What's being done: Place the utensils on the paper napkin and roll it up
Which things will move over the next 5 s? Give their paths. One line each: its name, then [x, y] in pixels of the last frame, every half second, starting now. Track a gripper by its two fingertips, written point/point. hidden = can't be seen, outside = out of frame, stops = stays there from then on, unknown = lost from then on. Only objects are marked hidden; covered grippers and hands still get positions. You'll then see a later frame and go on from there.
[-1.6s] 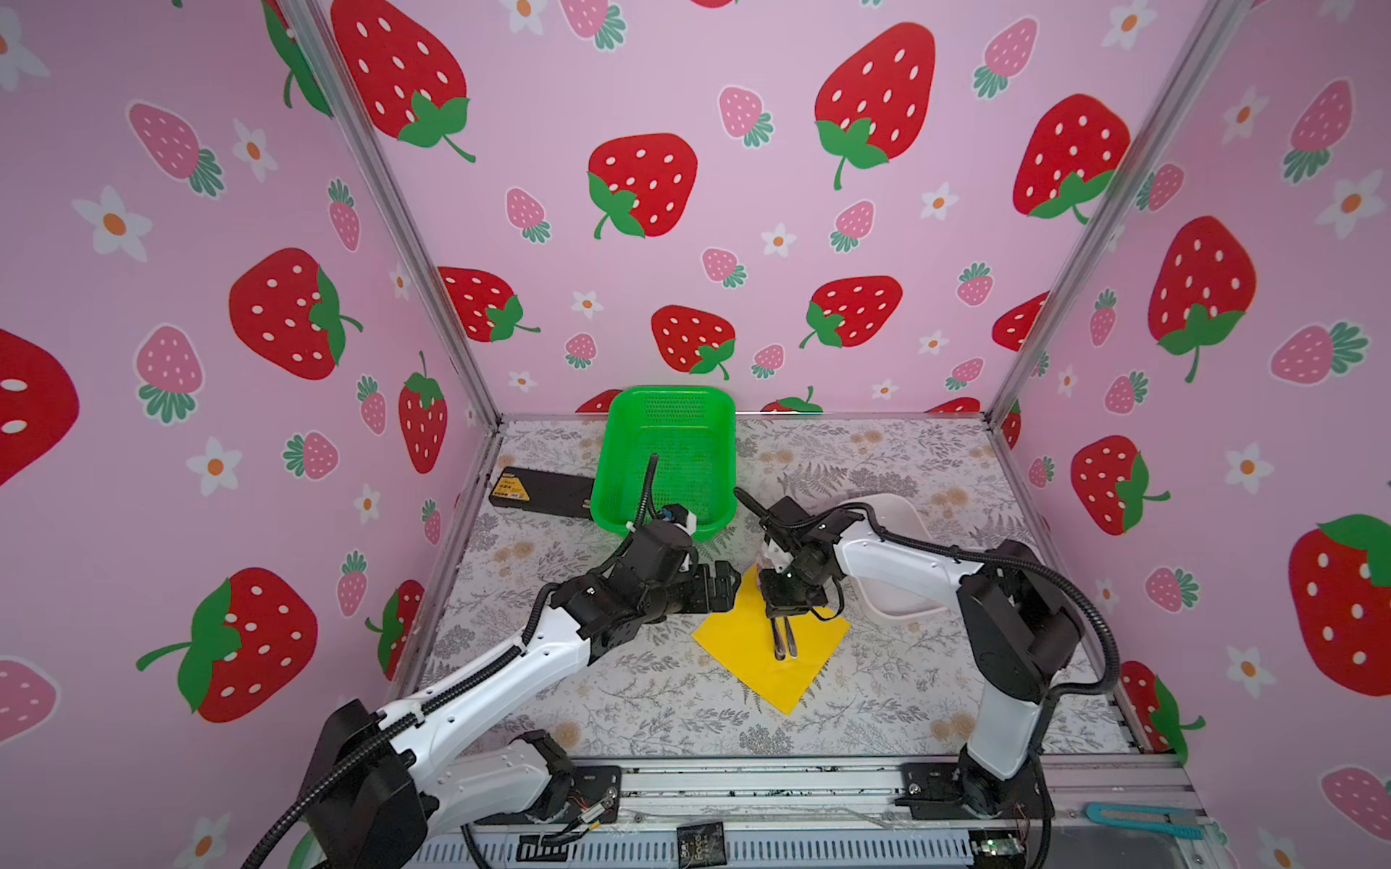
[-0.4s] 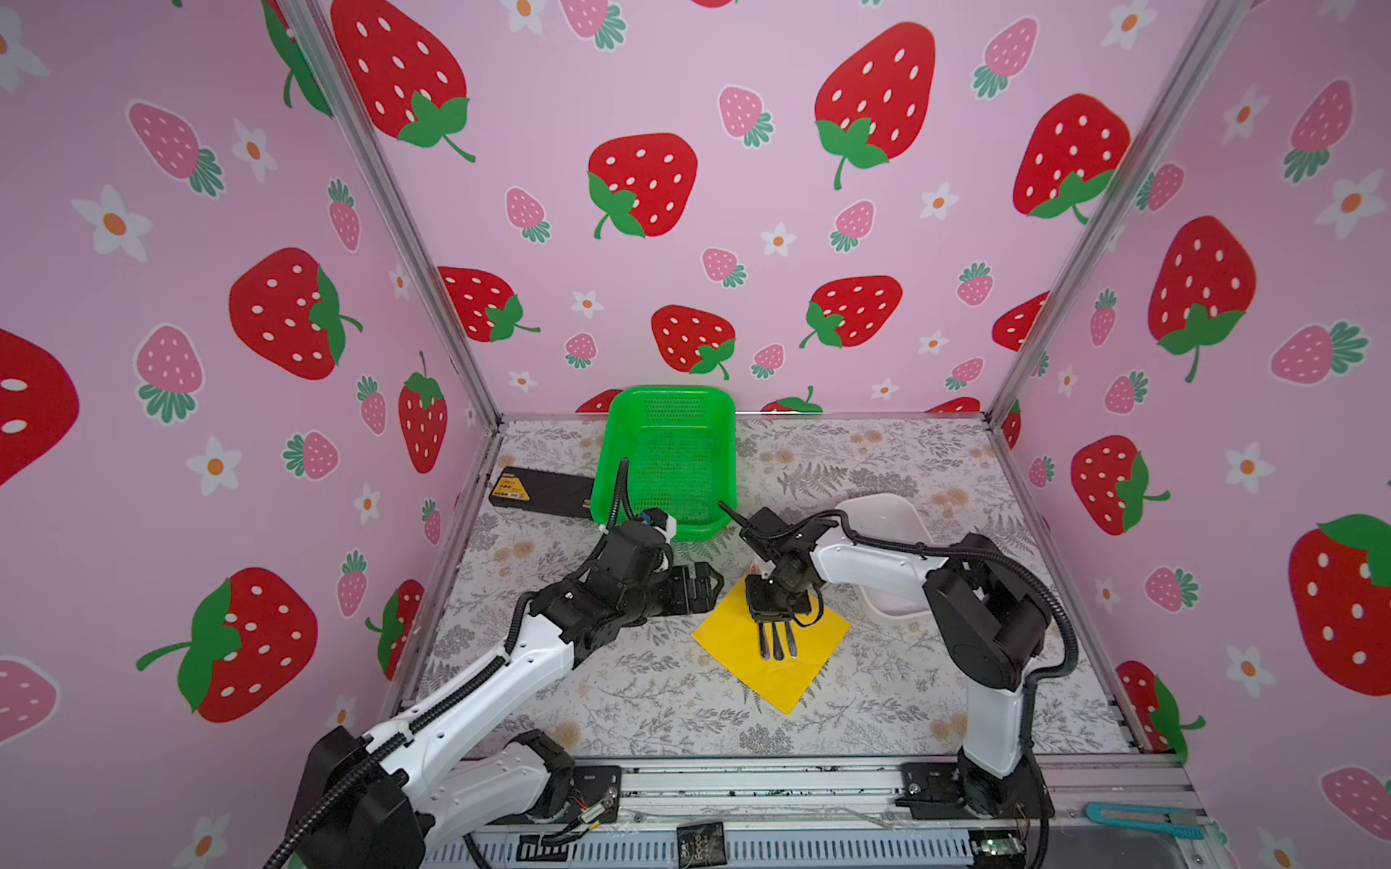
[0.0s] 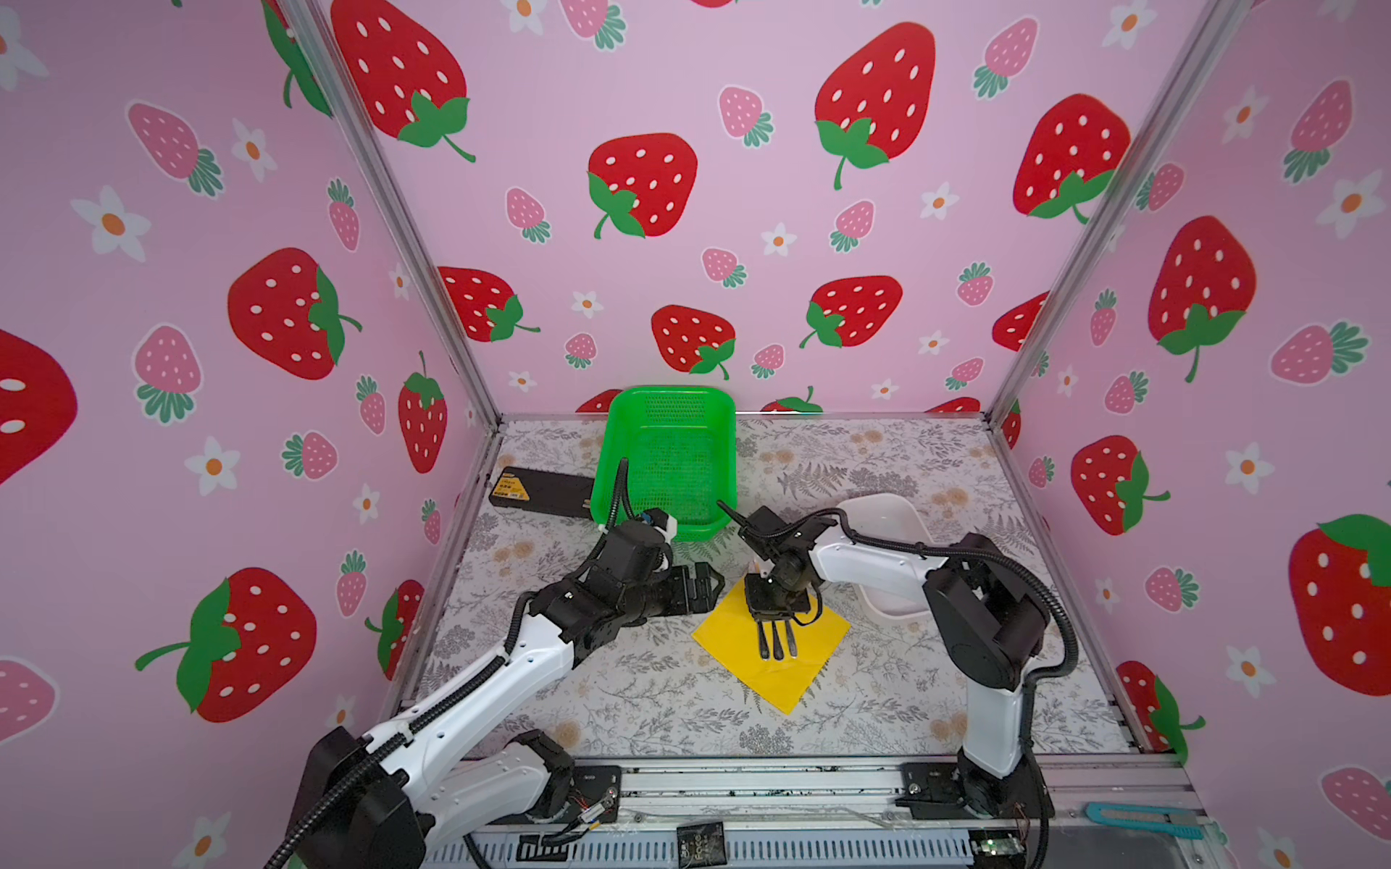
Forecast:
robot's left gripper: [674, 587]/[722, 581] [675, 587]/[723, 582] [677, 589]/[724, 584] [677, 604]/[723, 597] [691, 652]/[740, 648] [695, 670]/[741, 666] [704, 667]/[750, 666] [695, 635]/[739, 651] [719, 648]/[746, 691] [740, 662]/[754, 712] [769, 661]/[777, 682]
robot's right gripper: [752, 616]/[758, 616] [753, 620]/[758, 621] [754, 623]/[760, 624] [770, 601]/[782, 604] [833, 632]/[849, 638] [801, 683]/[813, 686] [798, 707]/[810, 714] [790, 703]/[803, 713] [782, 684]/[795, 696] [787, 664]/[799, 678] [793, 652]/[804, 667]

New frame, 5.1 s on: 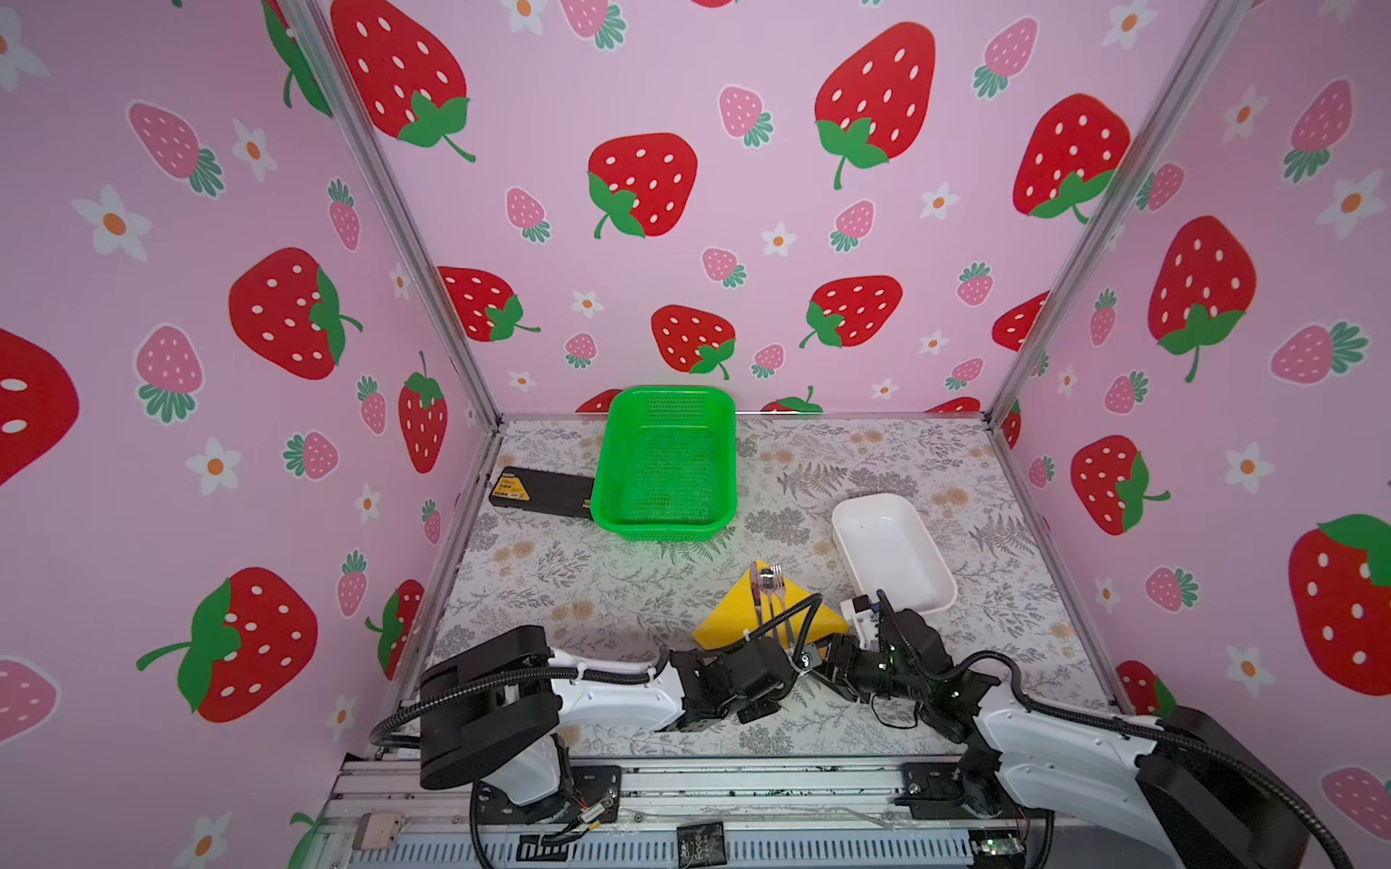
robot's left gripper: [770, 661]/[777, 679] [771, 650]/[776, 660] [773, 648]/[776, 653] [774, 644]/[777, 649] [768, 621]/[784, 637] [768, 666]/[777, 670] [757, 667]/[766, 670] [753, 668]/[763, 671] [742, 670]/[754, 673] [752, 660]/[764, 662] [770, 654]/[775, 655]

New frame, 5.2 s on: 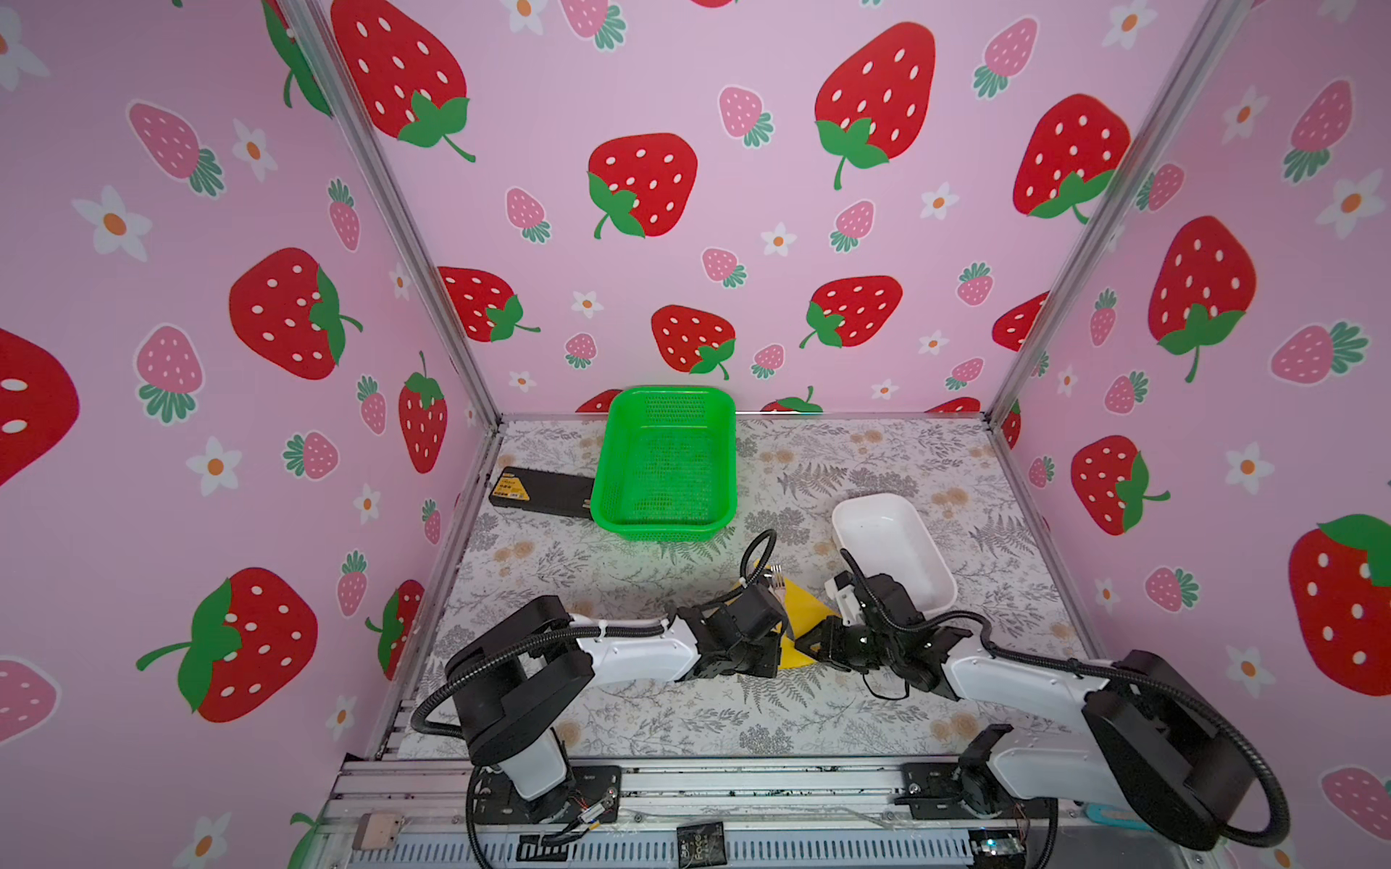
robot's left gripper: [769, 655]/[772, 656] [768, 655]/[772, 655] [768, 655]/[772, 655] [769, 655]/[772, 656] [769, 655]/[773, 656] [768, 655]/[773, 656] [749, 665]/[754, 665] [739, 670]/[743, 670] [774, 653]/[778, 653] [797, 656]/[798, 656] [797, 659]/[798, 659]
robot's right gripper: [795, 642]/[800, 645] [813, 654]/[818, 656] [820, 638]/[826, 641] [873, 592]/[881, 596] [823, 630]/[828, 632] [794, 652]/[798, 653] stops

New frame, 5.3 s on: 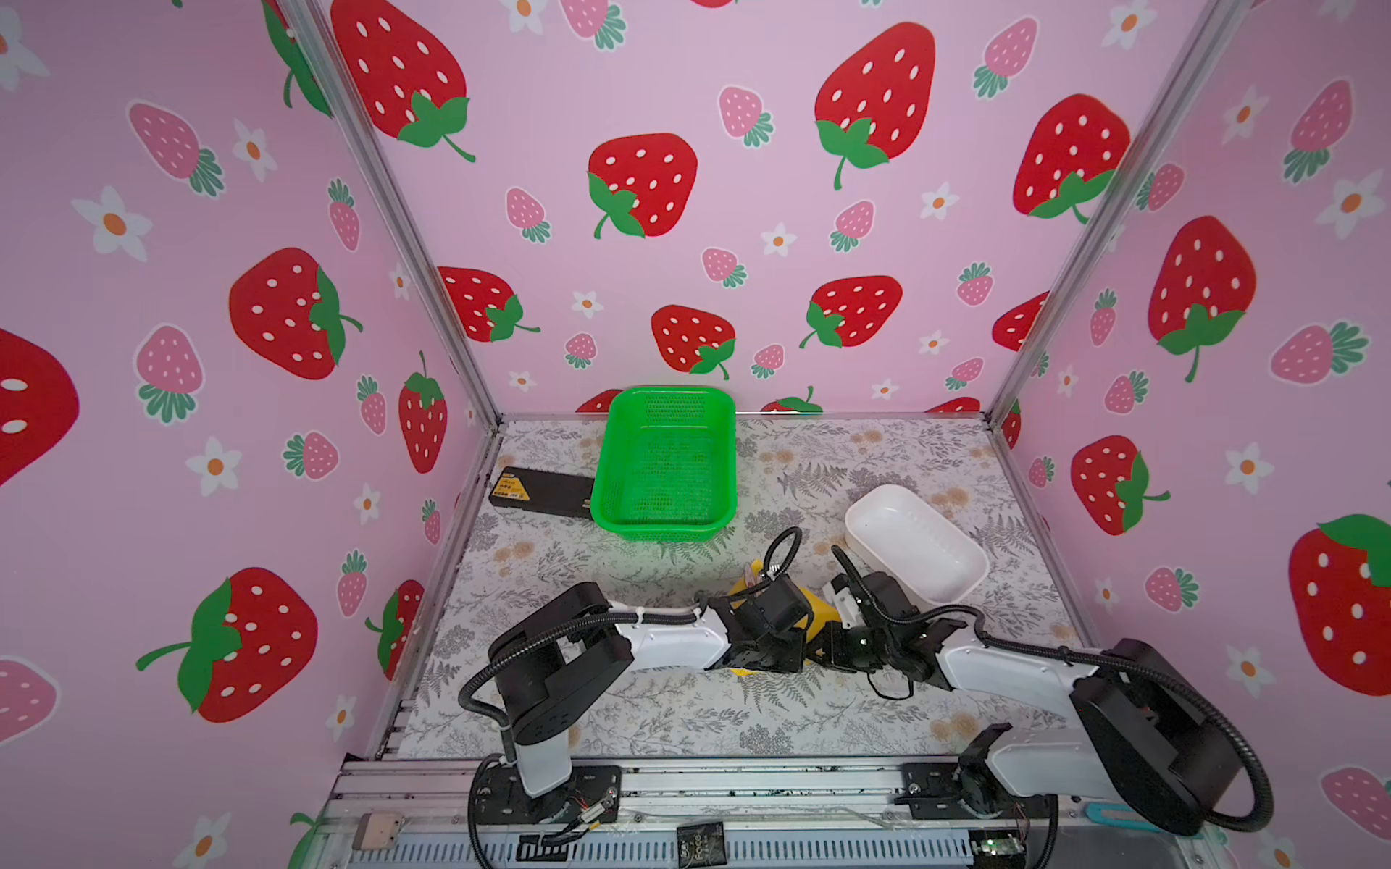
robot's right gripper: [802, 648]/[806, 650] [832, 620]/[845, 626] [834, 614]/[849, 623] [819, 621]/[830, 632] [815, 635]/[825, 649] [817, 620]/[826, 637] [820, 609]/[828, 622] [821, 616]/[826, 620] [821, 615]/[821, 615] [811, 610]/[811, 610] [797, 611]/[797, 611]

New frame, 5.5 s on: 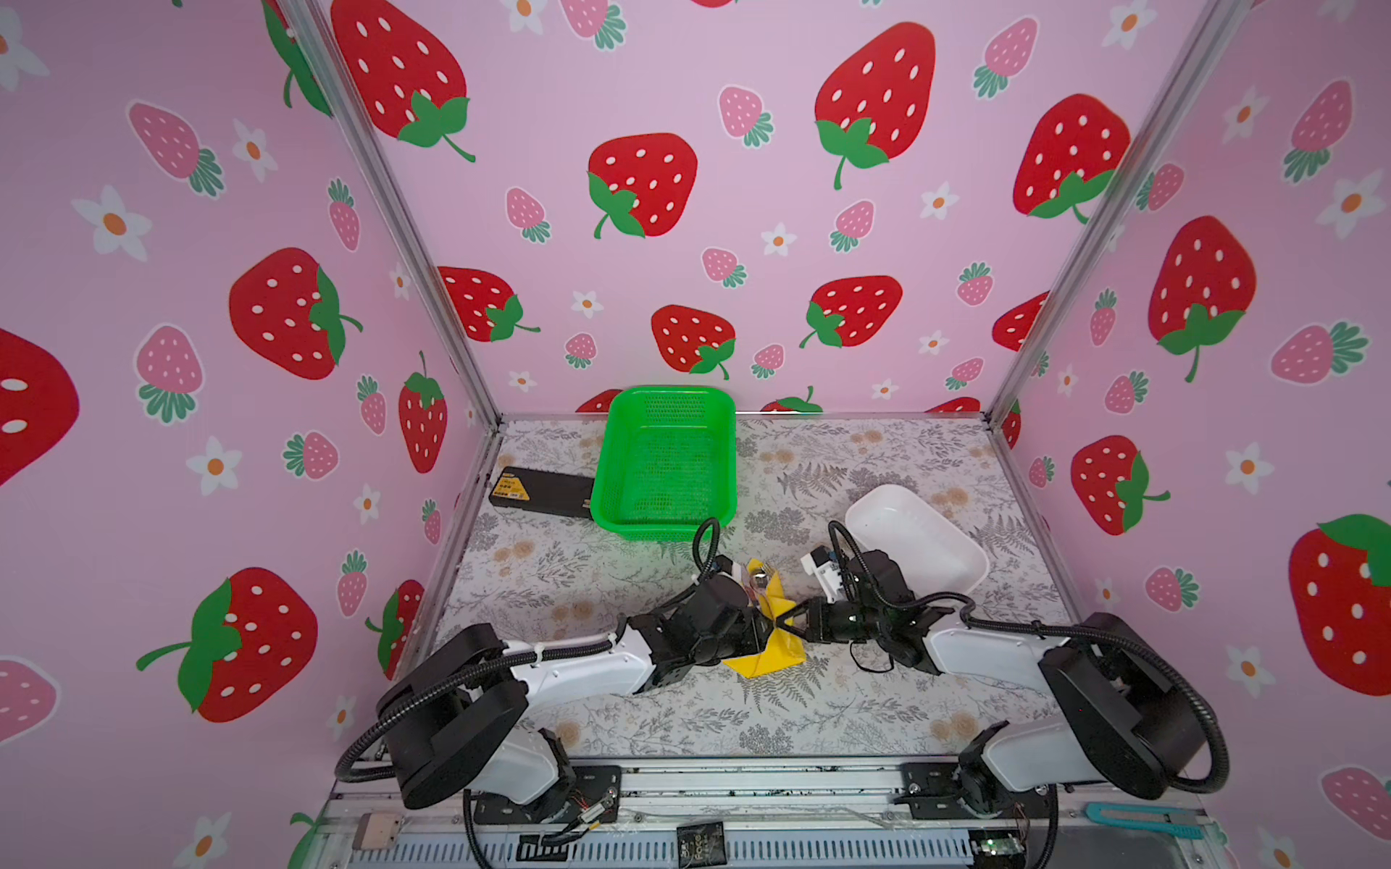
robot's left gripper: [756, 628]/[771, 625] [744, 620]/[766, 609] [746, 627]/[762, 618] [751, 626]/[751, 626] [744, 636]/[744, 636] [740, 639]/[740, 639] stops
robot's right gripper: [776, 621]/[777, 622] [766, 633]/[772, 634] [765, 636]/[773, 637] [781, 618]/[790, 619] [797, 618]/[805, 620] [792, 629]/[801, 631] [789, 640]/[799, 642] [783, 659]/[791, 659] [782, 660]/[789, 659] [777, 632]/[779, 632] [775, 642]/[776, 642]

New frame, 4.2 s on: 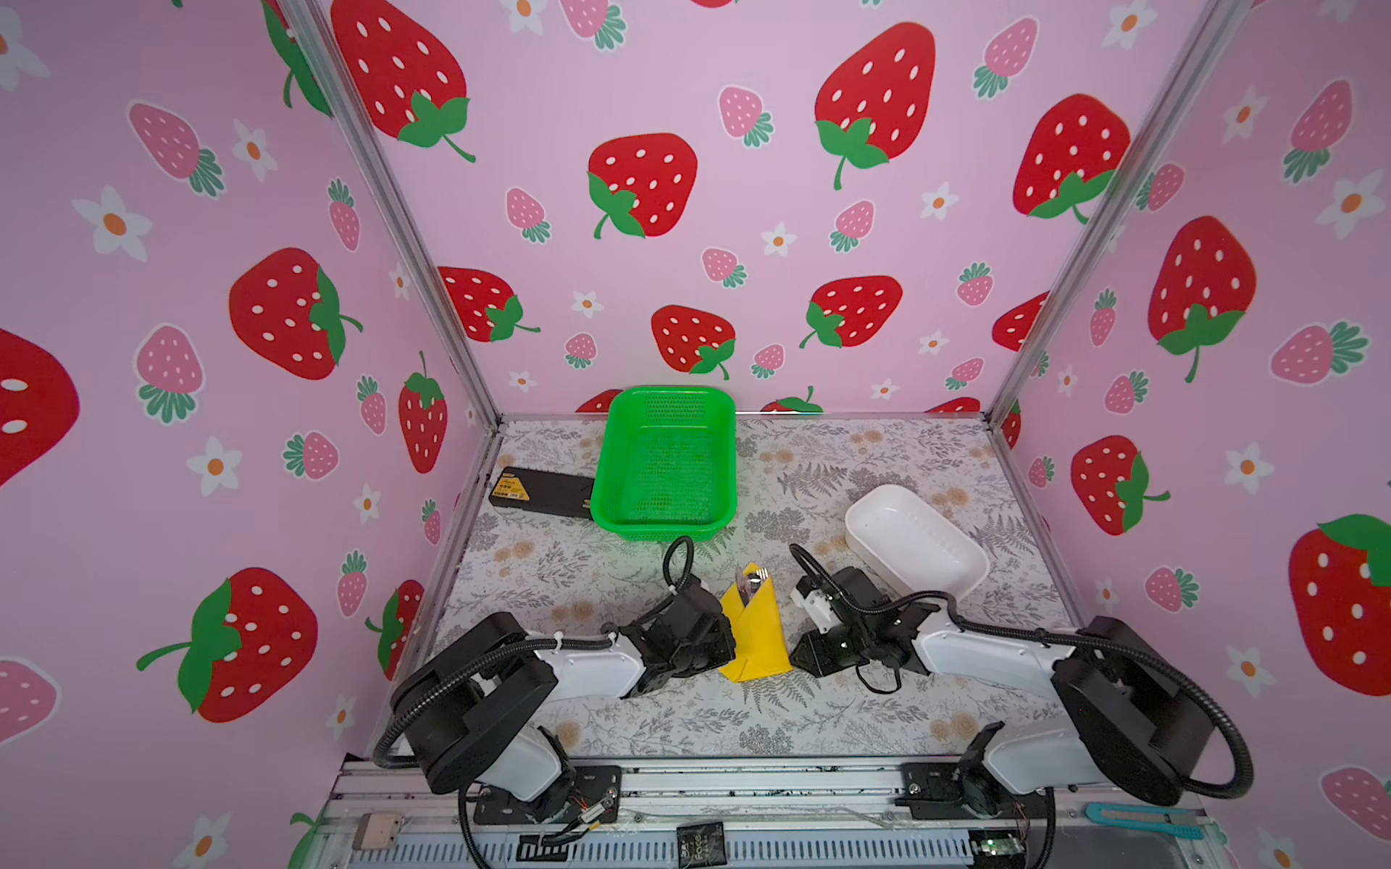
robot's right gripper: [788, 657]/[795, 656] [771, 634]/[772, 634] [775, 639]/[776, 639] [778, 635]/[779, 635] [779, 632]/[780, 632] [775, 657]/[777, 657] [775, 650]/[777, 650] [760, 667]/[761, 667] stops

